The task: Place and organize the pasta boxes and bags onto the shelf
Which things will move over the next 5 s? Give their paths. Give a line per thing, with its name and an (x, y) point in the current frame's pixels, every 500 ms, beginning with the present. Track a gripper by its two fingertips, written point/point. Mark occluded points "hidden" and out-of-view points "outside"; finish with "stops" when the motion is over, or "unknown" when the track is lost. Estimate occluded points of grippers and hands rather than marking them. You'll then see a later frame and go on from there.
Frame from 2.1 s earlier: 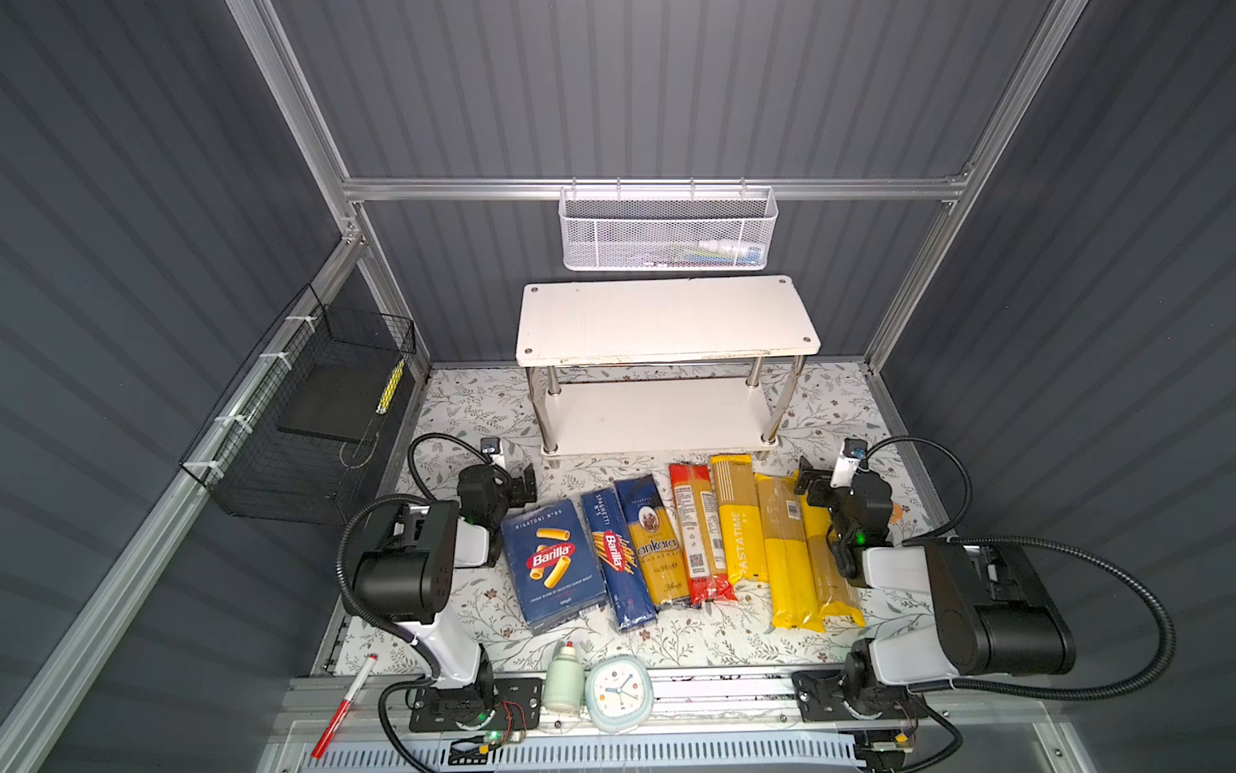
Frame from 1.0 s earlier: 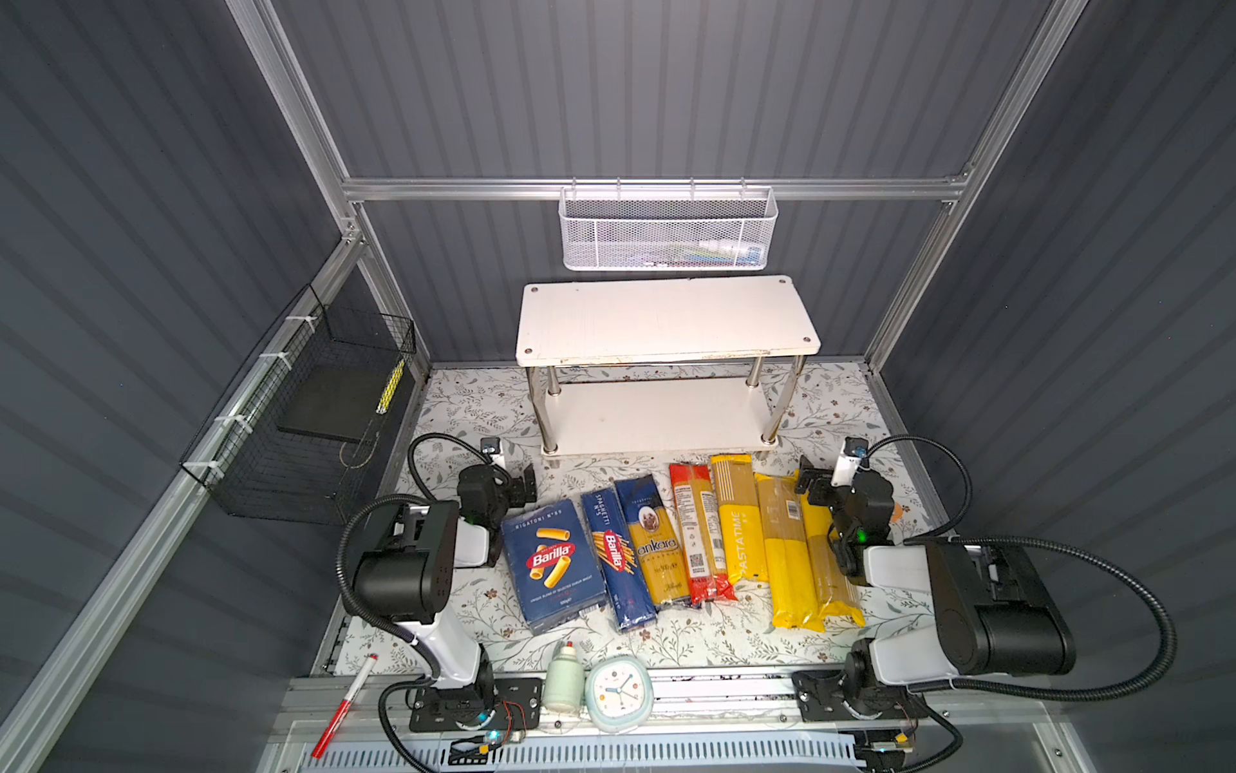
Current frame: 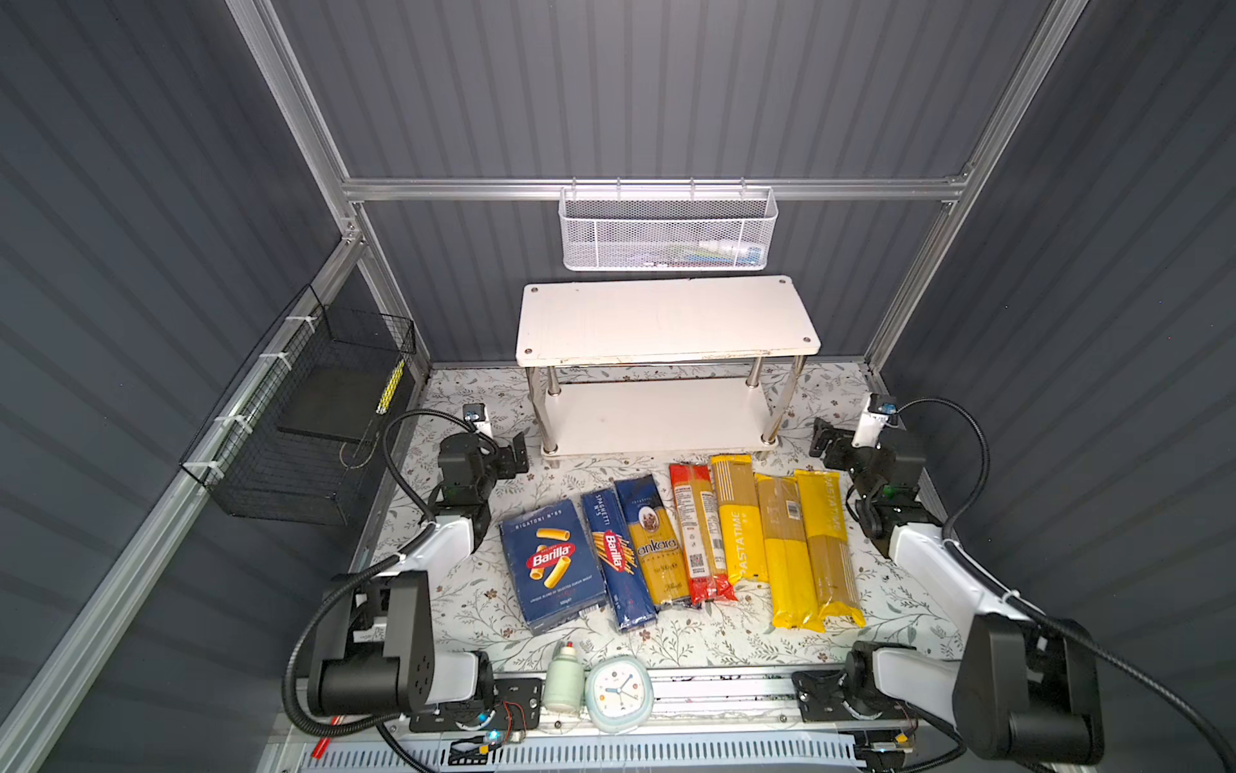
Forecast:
robot's left gripper: (474, 438)/(522, 436) (502, 445)/(547, 446) (521, 470)/(563, 474) (523, 477)/(564, 483) stops
robot's right gripper: (814, 423)/(862, 430) (765, 467)/(807, 467) (743, 506)/(783, 508) (730, 506)/(766, 508) (723, 512)/(760, 515) (723, 513)/(763, 515) (722, 516)/(762, 517) (719, 520)/(758, 521) (722, 527)/(762, 528) (729, 529)/(772, 531) (722, 523)/(761, 525)

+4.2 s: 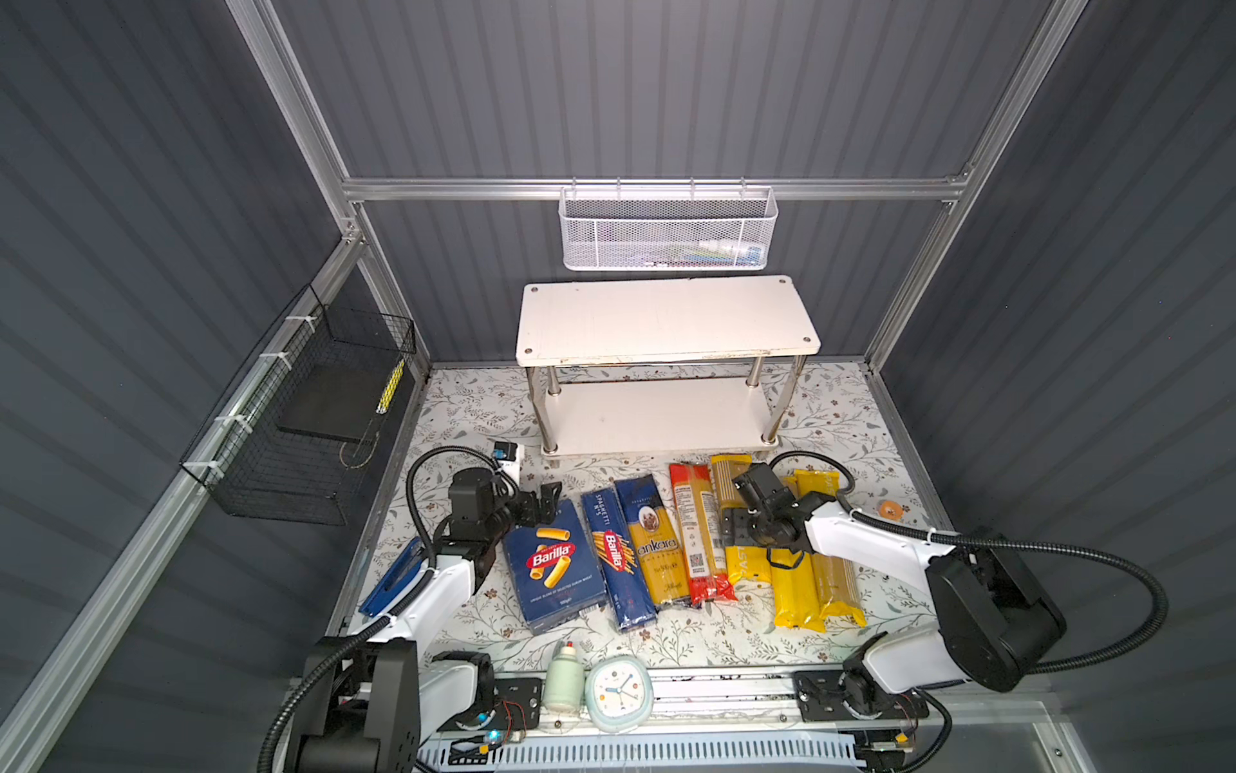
robot's left gripper: (517, 479)/(560, 485) (517, 480)/(560, 486) (517, 480)/(560, 486) (517, 479)/(560, 485) (517, 480)/(560, 486) (517, 480)/(560, 486) (517, 479)/(560, 485) (517, 480)/(560, 485) (529, 451)/(570, 454) stops
robot's right gripper: (727, 530)/(769, 531) (726, 527)/(768, 529) (723, 522)/(762, 525) (723, 523)/(761, 525) (723, 522)/(758, 523) (727, 522)/(756, 522) (734, 522)/(755, 523) (736, 525)/(754, 527) (739, 526)/(754, 526) (745, 523)/(760, 523) (751, 523)/(765, 522)

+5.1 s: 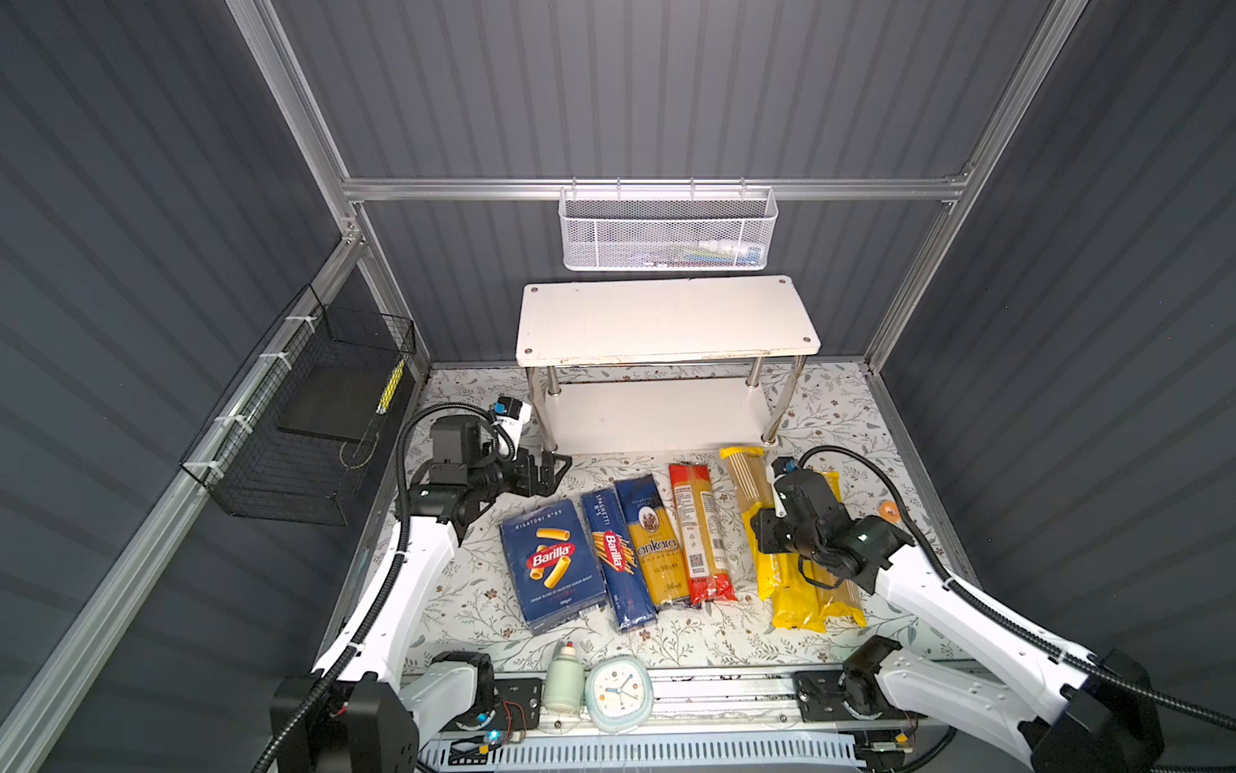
yellow spaghetti bag: (757, 520) (764, 503) (771, 487) (776, 467) (778, 425) (782, 379) (793, 327) (780, 305) stops
robot's right gripper: (752, 522)/(767, 522) (760, 500)/(775, 499) (769, 484)/(784, 483) (773, 472)/(788, 470) (752, 449)/(767, 446) (772, 392)/(789, 390) (785, 332)/(802, 332) (772, 312)/(788, 311) (775, 297)/(791, 297) (763, 303)/(779, 303) (765, 303)/(780, 303)

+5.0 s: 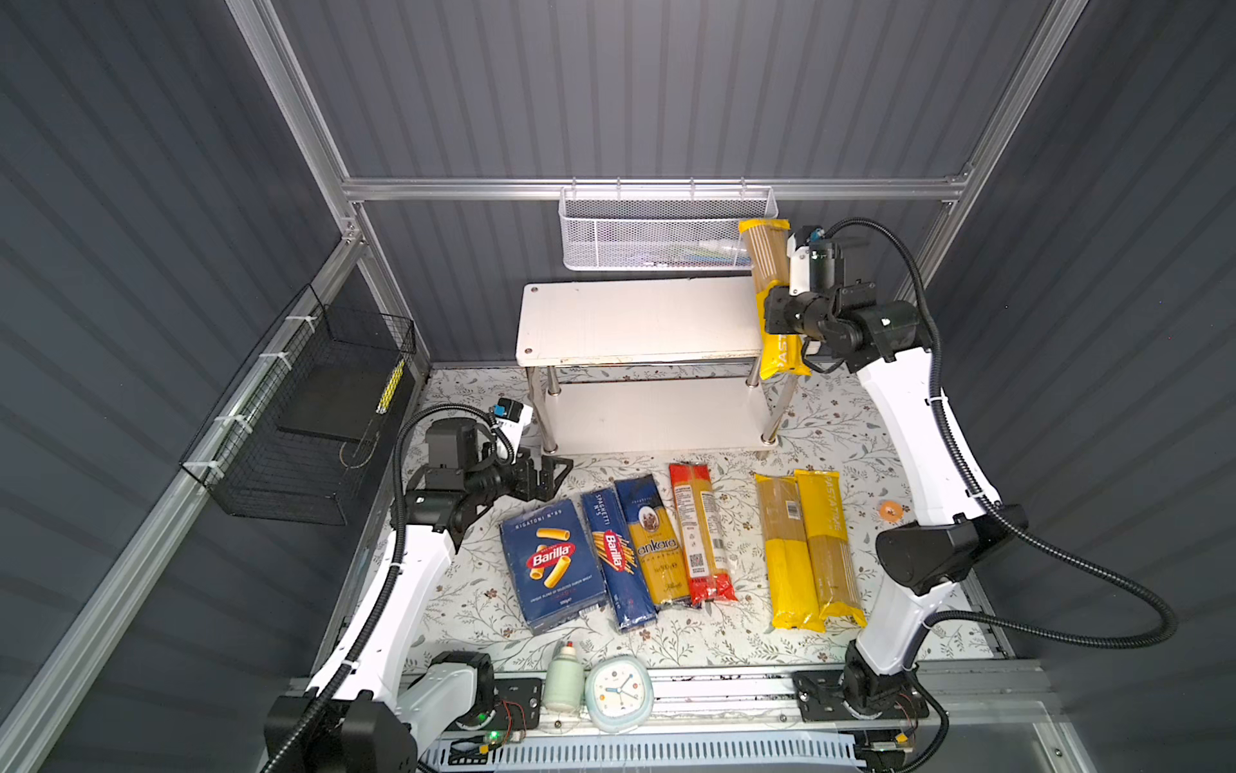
robot's left gripper: (531, 453)/(571, 465) (531, 454)/(571, 466) (531, 454)/(571, 466) (530, 454)/(571, 466) (526, 455)/(568, 466) (525, 456)/(568, 466) (524, 457)/(567, 467) (524, 457)/(567, 467) (523, 461)/(566, 466) (500, 474)/(546, 468) (497, 488)/(543, 486)
robot's right gripper: (765, 303)/(780, 303) (767, 303)/(782, 303) (762, 296)/(796, 299) (793, 315)/(834, 315) (771, 402)/(806, 403) (756, 383)/(789, 386) (754, 372)/(787, 378) (758, 375)/(795, 381) (770, 463)/(805, 460) (726, 521)/(761, 521) (698, 523)/(735, 524)

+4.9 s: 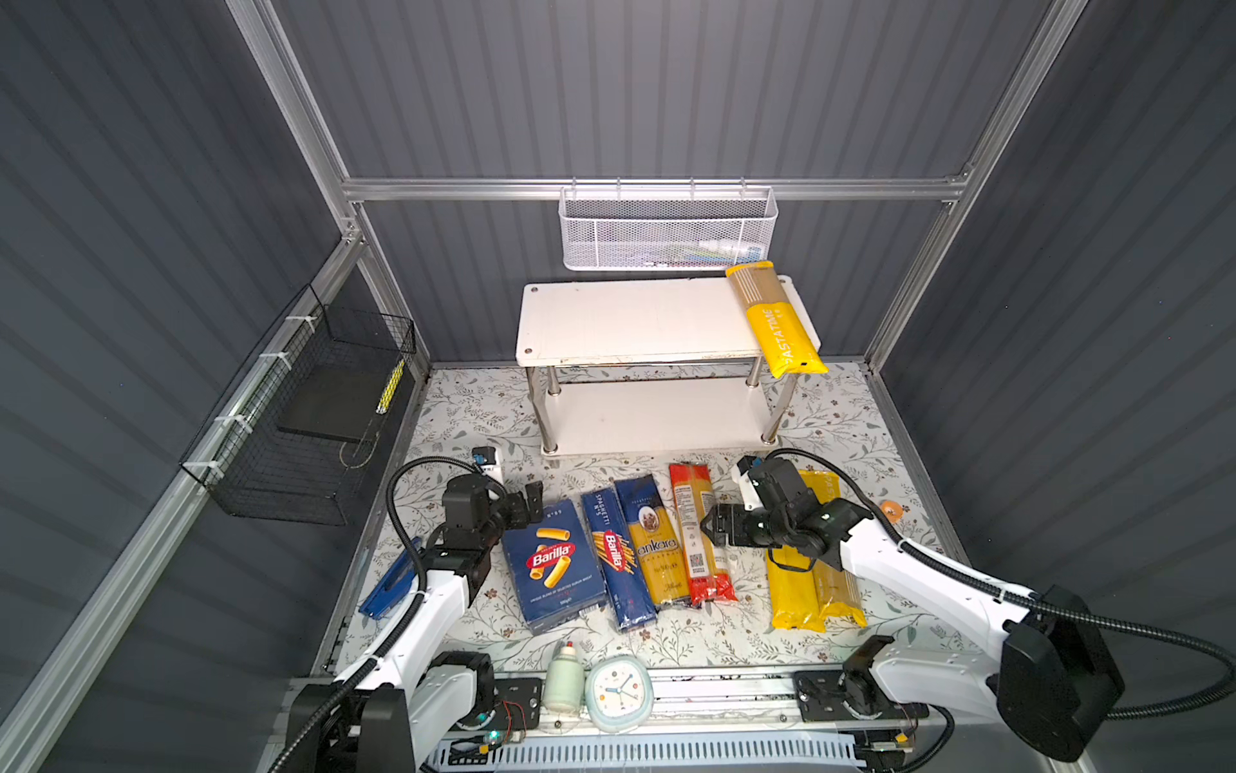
robot's left gripper: (493, 488)/(540, 484) (506, 479)/(551, 481) (509, 480)/(554, 484) (515, 483)/(559, 489) stops
robot's right gripper: (702, 527)/(739, 528) (685, 516)/(726, 516) (678, 519)/(722, 517) (685, 527)/(730, 523) (680, 534)/(725, 527) (685, 540)/(730, 533) (691, 541)/(737, 533) (683, 538)/(729, 531) stops

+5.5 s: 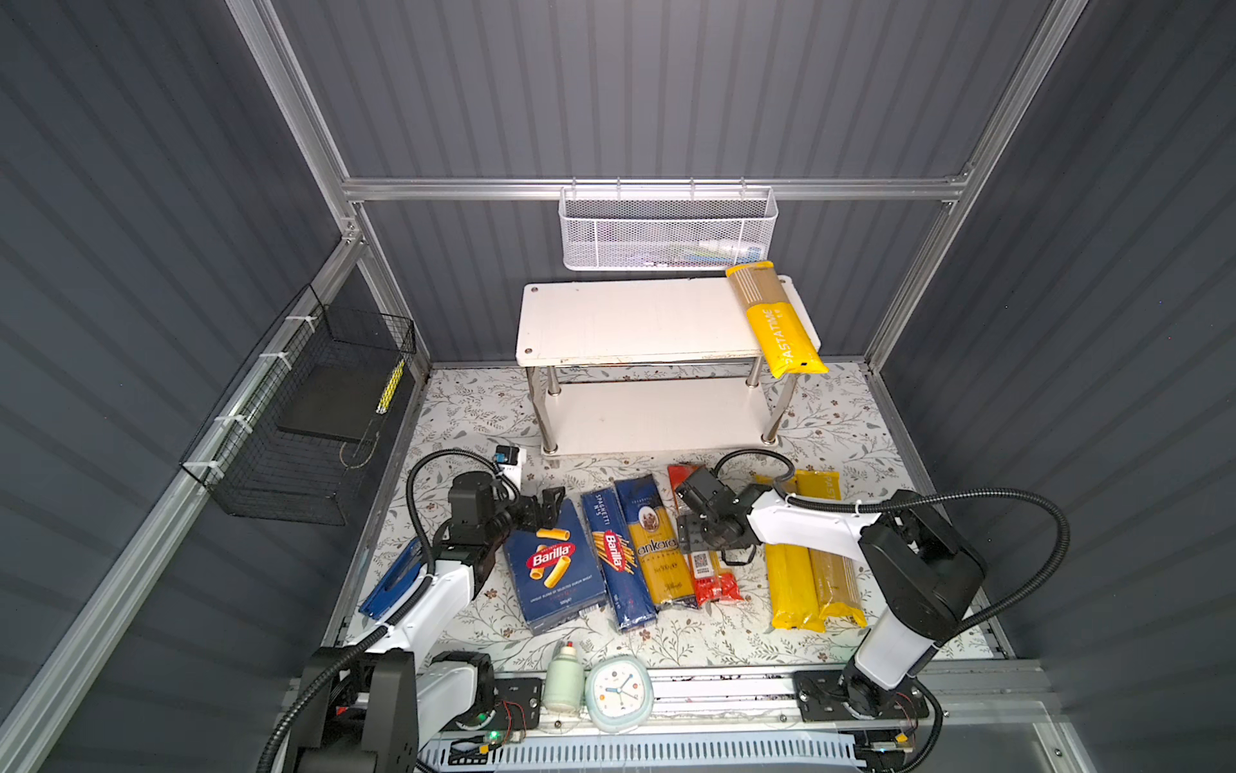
red spaghetti bag: (701, 533) (703, 533) (705, 531) (706, 531) (706, 533) (704, 530) (703, 524) (703, 518) (700, 503) (702, 480) (707, 458)
robot's right gripper: (685, 539)/(724, 536) (688, 538)/(720, 536) (692, 537)/(716, 535) (696, 536)/(715, 535) (696, 537)/(712, 537) (693, 531)/(709, 530) (692, 525)/(705, 525) (695, 518)/(707, 517) (692, 499)/(704, 497) (695, 486)/(707, 484) (705, 455)/(718, 452)

